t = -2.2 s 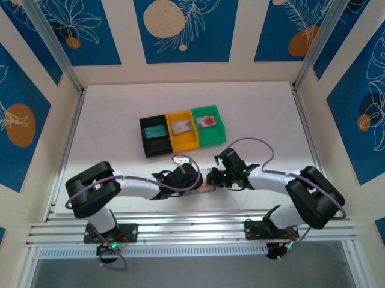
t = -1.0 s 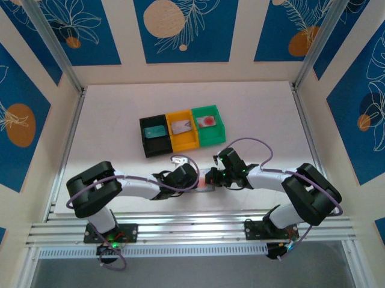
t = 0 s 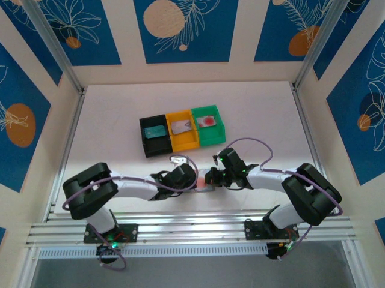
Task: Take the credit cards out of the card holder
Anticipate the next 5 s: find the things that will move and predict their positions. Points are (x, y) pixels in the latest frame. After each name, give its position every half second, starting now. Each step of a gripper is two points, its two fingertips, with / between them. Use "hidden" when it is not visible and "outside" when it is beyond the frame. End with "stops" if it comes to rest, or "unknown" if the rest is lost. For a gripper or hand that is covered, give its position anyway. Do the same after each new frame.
red and white credit card: (202, 179) (201, 179) (200, 179) (199, 178) (197, 178) (194, 178) (193, 177) (192, 177) (194, 177) (198, 176) (199, 176)
robot's left gripper: (195, 175)/(195, 175) (195, 175)/(195, 175) (194, 174)/(194, 174) (194, 174)/(194, 174) (193, 172)/(193, 172) (192, 172)/(192, 172) (190, 170)/(190, 170) (187, 170)/(187, 170) (190, 172)/(190, 172) (193, 171)/(193, 171) (194, 170)/(194, 170)

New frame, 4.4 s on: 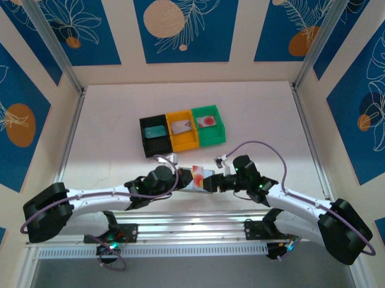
red and white credit card: (198, 176) (199, 176) (200, 176) (200, 175) (200, 177) (200, 178) (196, 187) (193, 194) (191, 199) stops
robot's left gripper: (193, 171)/(193, 171) (194, 171)/(194, 171) (195, 171)/(195, 171) (192, 172)/(194, 171) (171, 165)/(187, 162) (154, 157)/(174, 161) (166, 164)/(180, 179) (182, 177)/(188, 190) (189, 186)/(191, 191) (191, 191)/(191, 191) (192, 189)/(192, 189)
robot's right gripper: (201, 181)/(208, 180) (201, 182)/(206, 181) (204, 179)/(206, 178) (206, 178)/(206, 177) (207, 178)/(207, 178) (206, 181)/(207, 181) (202, 189)/(202, 188) (199, 195)/(199, 195) (196, 199)/(196, 199) (196, 200)/(196, 199) (194, 197)/(197, 192)

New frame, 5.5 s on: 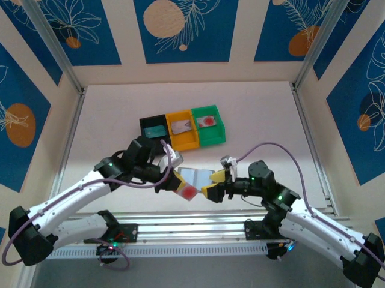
red and white credit card: (185, 190) (191, 182) (196, 184) (198, 185) (199, 183) (200, 182) (203, 177) (212, 167) (218, 153) (221, 136) (220, 127)
robot's left gripper: (184, 181)/(184, 181) (189, 172)/(189, 173) (194, 175)/(194, 175) (194, 174)/(195, 174) (194, 174)/(194, 174) (184, 168)/(192, 174) (151, 136)/(172, 148) (126, 134)/(150, 140) (122, 136)/(147, 140) (124, 137)/(149, 141) (125, 137)/(149, 141)
robot's right gripper: (203, 185)/(212, 176) (205, 186)/(212, 179) (204, 188)/(207, 181) (205, 187)/(206, 184) (205, 184)/(205, 184) (205, 184)/(206, 183) (209, 177)/(209, 177) (217, 171)/(218, 171) (229, 154)/(229, 154) (229, 137)/(229, 138) (227, 126)/(228, 126)

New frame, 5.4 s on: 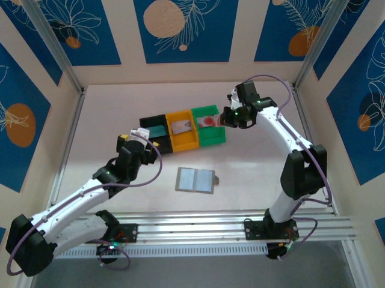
red and white credit card: (219, 121) (212, 119) (208, 116) (206, 119) stops
robot's right gripper: (224, 122)/(225, 122) (218, 120)/(218, 120) (212, 114)/(212, 114) (207, 119)/(208, 119) (206, 118)/(206, 118) (205, 120)/(206, 120) (204, 120)/(206, 120) (204, 119)/(207, 119) (205, 116)/(208, 116) (204, 116)/(207, 116) (199, 108)/(209, 107)

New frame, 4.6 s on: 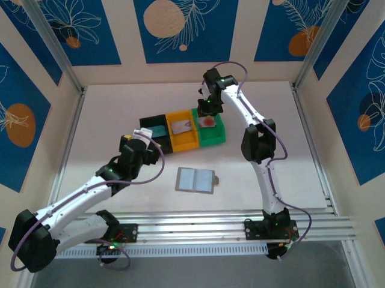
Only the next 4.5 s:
robot's left gripper: (129, 136)/(152, 142) (129, 136)/(152, 142) (130, 136)/(154, 142) (131, 136)/(155, 142) (133, 138)/(156, 144) (131, 139)/(155, 144) (131, 139)/(154, 144) (127, 144)/(151, 148) (101, 147)/(125, 143) (96, 144)/(118, 138)
robot's right gripper: (203, 116)/(207, 116) (198, 105)/(209, 104) (199, 104)/(221, 99) (216, 108)/(239, 105) (237, 120)/(260, 120) (254, 129)/(276, 133) (252, 134)/(272, 137) (246, 132)/(265, 134) stops

